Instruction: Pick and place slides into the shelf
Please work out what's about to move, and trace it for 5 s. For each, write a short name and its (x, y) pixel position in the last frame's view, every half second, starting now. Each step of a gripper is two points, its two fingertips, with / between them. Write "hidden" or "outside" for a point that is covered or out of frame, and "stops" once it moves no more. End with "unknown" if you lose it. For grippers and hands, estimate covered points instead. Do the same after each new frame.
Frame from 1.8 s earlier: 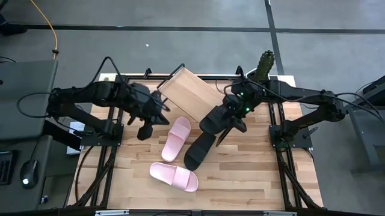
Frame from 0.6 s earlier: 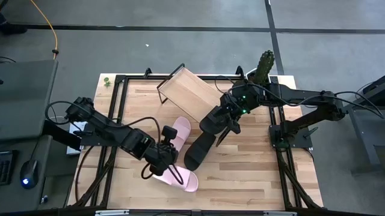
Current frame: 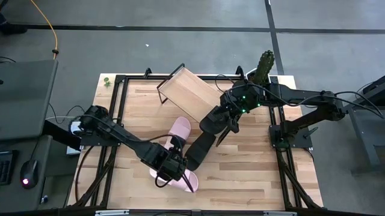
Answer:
robot's left gripper: (180, 156)/(180, 156) (188, 157)/(185, 164) (191, 157)/(188, 164) (194, 159)/(191, 165) (196, 156)/(194, 162) (198, 160)/(195, 166) (199, 158)/(196, 164) (200, 155)/(197, 160) (200, 151)/(198, 156) (201, 148)/(199, 154) (200, 149)/(200, 151)

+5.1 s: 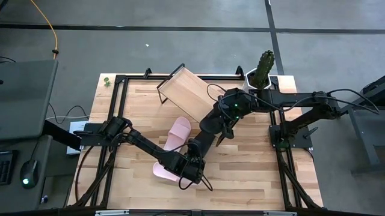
black slide sandal: (200, 148) (200, 148) (198, 147) (197, 146) (197, 146) (196, 146) (194, 149) (191, 151) (185, 153) (183, 151) (186, 148)
robot's left gripper: (200, 149)/(200, 151) (200, 150)/(200, 150) (198, 147)/(198, 147) (197, 148)/(197, 148) (194, 149)/(194, 149) (191, 150)/(191, 150) (190, 151)/(190, 151) (188, 149)/(188, 149) (181, 152)/(181, 152) (178, 151)/(178, 151) (179, 149)/(179, 149)

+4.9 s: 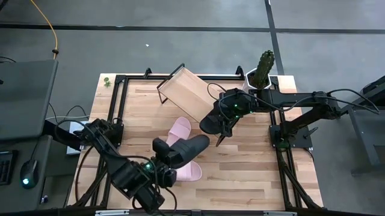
black slide sandal: (185, 151) (188, 139) (192, 125) (192, 113) (194, 105) (200, 105) (202, 104) (198, 94) (193, 89) stops
robot's left gripper: (179, 151)/(179, 151) (182, 138)/(182, 138) (185, 124)/(185, 124) (186, 112)/(186, 112) (186, 103)/(186, 103) (199, 104)/(199, 104) (200, 102)/(200, 102) (192, 87)/(192, 87) (186, 85)/(186, 85) (187, 87)/(187, 87) (183, 82)/(183, 82)
robot's right gripper: (209, 125)/(209, 116) (209, 124)/(209, 115) (210, 109)/(212, 100) (212, 94)/(216, 85) (219, 86)/(224, 77) (222, 88)/(227, 79) stops

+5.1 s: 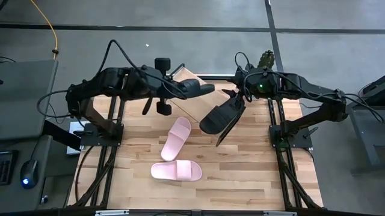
black slide sandal: (191, 89) (188, 93) (190, 98) (189, 97) (182, 109) (168, 136) (151, 153) (149, 160) stops
robot's left gripper: (182, 84)/(182, 84) (178, 88)/(178, 88) (181, 95)/(181, 95) (183, 94)/(183, 94) (186, 93)/(186, 93) (184, 93)/(184, 93) (176, 100)/(176, 100) (165, 118)/(165, 118) (158, 131)/(158, 131) (149, 141)/(149, 141) (140, 148)/(140, 150)
robot's right gripper: (222, 90)/(226, 81) (222, 91)/(226, 82) (222, 90)/(226, 81) (221, 93)/(225, 84) (221, 94)/(225, 85) (221, 95)/(224, 86) (218, 100)/(221, 90) (206, 119)/(207, 109) (196, 138)/(196, 128) (194, 142)/(193, 132) (194, 143)/(194, 133)

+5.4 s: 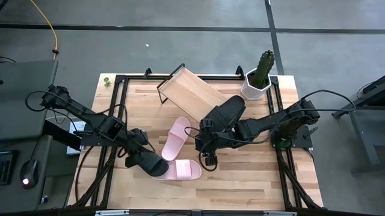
black slide sandal: (149, 160) (149, 160) (149, 161) (149, 161) (148, 159) (150, 154) (153, 158) (155, 164) (157, 168) (158, 168) (161, 171)
robot's left gripper: (143, 152)/(143, 160) (145, 158)/(145, 166) (147, 164)/(146, 167) (145, 168)/(145, 168) (143, 164)/(143, 164) (141, 161)/(141, 161) (143, 169)/(143, 169) (147, 170)/(147, 170) (148, 173)/(148, 173) (149, 173)/(149, 173) (153, 176)/(153, 176)
robot's right gripper: (195, 148)/(194, 138) (196, 152)/(195, 142) (196, 151)/(195, 141) (196, 150)/(195, 140) (196, 149)/(194, 139) (194, 154)/(191, 145) (188, 155)/(183, 147) (185, 159)/(180, 153) (183, 165)/(178, 158) (178, 167)/(174, 161) (176, 169)/(172, 164)

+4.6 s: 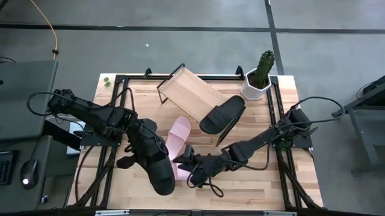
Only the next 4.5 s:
black slide sandal: (158, 169) (161, 172) (164, 173) (164, 172) (166, 169) (170, 163) (171, 163) (174, 160) (178, 151) (178, 133)
robot's left gripper: (149, 173)/(149, 173) (153, 176)/(153, 176) (155, 178)/(155, 178) (155, 178)/(155, 178) (158, 174)/(158, 174) (162, 167)/(162, 167) (163, 167)/(163, 167) (170, 161)/(167, 164) (179, 147)/(174, 155) (175, 129)/(170, 138)
robot's right gripper: (178, 167)/(173, 161) (176, 170)/(172, 164) (176, 173)/(172, 168) (181, 177)/(176, 171) (182, 184)/(178, 179) (182, 184)/(178, 179) (179, 181)/(179, 181) (179, 179)/(179, 179) (178, 167)/(178, 167) (179, 150)/(179, 150)

